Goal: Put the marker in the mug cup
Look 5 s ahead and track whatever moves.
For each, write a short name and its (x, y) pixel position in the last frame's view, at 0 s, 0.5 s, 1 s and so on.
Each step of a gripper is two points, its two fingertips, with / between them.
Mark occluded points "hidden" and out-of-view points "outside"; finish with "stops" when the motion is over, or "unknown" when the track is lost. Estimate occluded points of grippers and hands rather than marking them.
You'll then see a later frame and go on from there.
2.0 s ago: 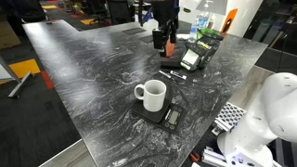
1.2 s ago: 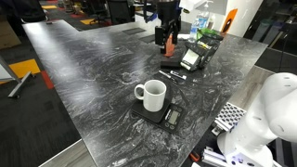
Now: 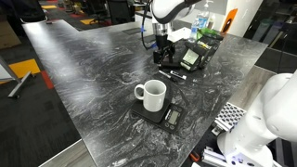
gripper: (171, 63)/(162, 69) (169, 69)/(161, 75) (168, 72)/(161, 77) (166, 72)/(161, 75) (166, 72)/(161, 75) (166, 72)/(160, 75) (165, 68)/(157, 72) (166, 67)/(157, 72) (165, 67)/(155, 71) (167, 66)/(156, 72) (168, 70)/(157, 75)

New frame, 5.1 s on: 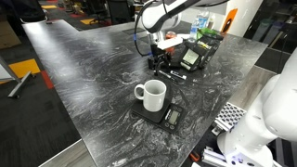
black-capped thin marker: (168, 77) (168, 77) (168, 77) (167, 78) (164, 76) (160, 69) (154, 65) (147, 63) (140, 61) (137, 55) (141, 50)
gripper: (168, 70)/(157, 76) (166, 73)/(159, 76) (163, 74)/(161, 74) (163, 73)/(162, 74) (160, 73)/(159, 74) (155, 65)/(154, 66) (150, 58)/(150, 59) (150, 58)/(149, 59) (135, 55)/(134, 57) (129, 45)/(128, 46) (133, 37)/(132, 39)

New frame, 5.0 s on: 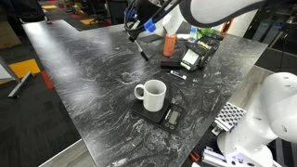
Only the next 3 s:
black-capped thin marker: (141, 50) (146, 56) (147, 57) (142, 60) (142, 63) (147, 72) (150, 78)
gripper: (133, 37)/(132, 39) (139, 43)/(138, 44) (140, 44)/(139, 45) (135, 46)/(134, 48) (135, 48)/(134, 49) (142, 58)/(140, 60) (145, 66)/(143, 67)

